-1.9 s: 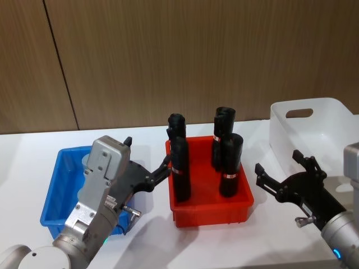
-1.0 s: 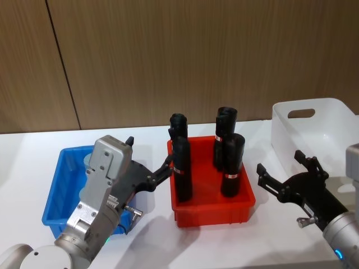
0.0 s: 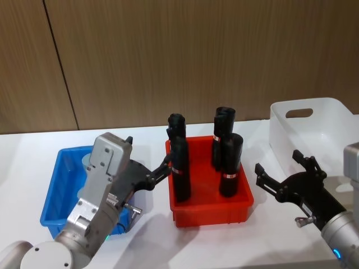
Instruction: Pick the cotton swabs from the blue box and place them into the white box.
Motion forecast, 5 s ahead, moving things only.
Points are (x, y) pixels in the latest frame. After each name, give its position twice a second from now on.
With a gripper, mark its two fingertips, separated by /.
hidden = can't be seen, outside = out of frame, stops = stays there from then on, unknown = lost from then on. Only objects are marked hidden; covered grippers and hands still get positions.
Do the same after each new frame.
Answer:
cotton swab jar with blue lid: (91, 201) (91, 201) (91, 201) (91, 201) (91, 201) (91, 201) (91, 201) (93, 199) (101, 190) (114, 168) (144, 152)
robot's left gripper: (130, 143)/(166, 159) (116, 154)/(152, 167) (86, 169)/(122, 178) (67, 183)/(103, 188) (61, 191)/(96, 196) (64, 192)/(97, 197) (71, 192)/(102, 198) (83, 190)/(105, 195) (89, 178)/(110, 183) (103, 152)/(125, 160) (135, 133)/(155, 144)

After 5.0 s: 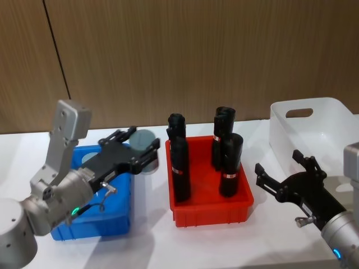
cotton swab jar with blue lid: (144, 152) (174, 141) (188, 136) (195, 134) (198, 133) stops
robot's left gripper: (135, 133)/(155, 144) (168, 119)/(186, 132) (184, 113)/(201, 127) (191, 111)/(207, 125) (193, 110)/(209, 124) stops
robot's right gripper: (258, 166)/(294, 152) (258, 166)/(294, 152) (258, 166)/(294, 152) (258, 166)/(294, 152) (255, 166)/(291, 151) (237, 166)/(270, 146) (220, 160)/(250, 140) (206, 154)/(235, 135) (195, 152)/(223, 134) (188, 148)/(216, 129) (183, 146)/(211, 128)

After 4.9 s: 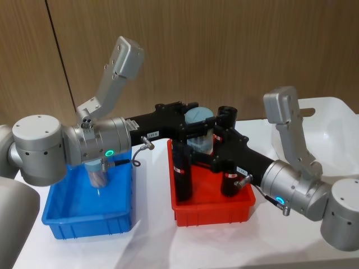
cotton swab jar with blue lid: (199, 132) (198, 131) (196, 130) (207, 129) (217, 128) (262, 116) (297, 112) (324, 115) (325, 149) (332, 165) (334, 167)
robot's right gripper: (184, 147)/(212, 128) (183, 142)/(204, 129) (184, 138)/(202, 127) (185, 137)/(203, 126) (205, 134)/(223, 124) (248, 121)/(268, 114) (289, 114)/(310, 109) (312, 120)/(332, 116) (319, 125)/(342, 121) (317, 127)/(350, 122) (317, 126)/(350, 122)

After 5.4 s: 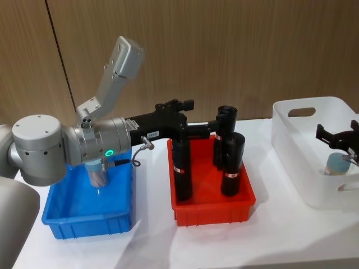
robot's left gripper: (190, 107)/(213, 127) (190, 107)/(213, 127) (181, 114)/(206, 134) (167, 123)/(195, 143) (153, 131)/(184, 150) (139, 138)/(173, 156) (130, 143)/(166, 160) stops
robot's right gripper: (317, 126)/(350, 122) (317, 126)/(350, 122) (310, 131)/(343, 125) (295, 140)/(329, 132) (279, 151)/(313, 140) (264, 161)/(299, 149) (258, 166)/(294, 153) (258, 165)/(294, 152) (258, 166)/(293, 153) (256, 163)/(289, 150) (248, 156)/(278, 144)

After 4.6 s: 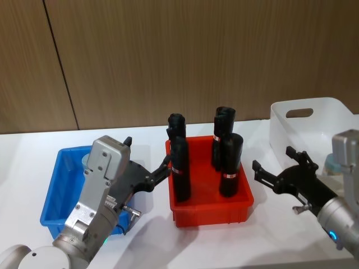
black garbage bag roll: (231, 165) (231, 165) (231, 165) (231, 165) (231, 165) (231, 165) (231, 165) (232, 159) (241, 131) (272, 114) (303, 96)
robot's right gripper: (255, 162)/(287, 148) (246, 154)/(275, 142) (234, 146)/(259, 135) (228, 141)/(252, 132) (225, 141)/(248, 132) (220, 145)/(243, 135) (219, 144)/(235, 137) (222, 138)/(235, 133) (233, 110)/(246, 105) (258, 77)/(275, 72) (293, 64)/(312, 58)

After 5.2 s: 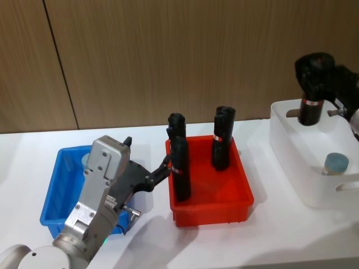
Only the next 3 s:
black garbage bag roll: (315, 89) (325, 134) (308, 146) stops
robot's right gripper: (305, 67)/(324, 62) (316, 75)/(345, 69) (321, 76)/(357, 69) (322, 77)/(358, 70) (306, 98)/(342, 89) (288, 123)/(323, 112) (271, 146)/(307, 134)

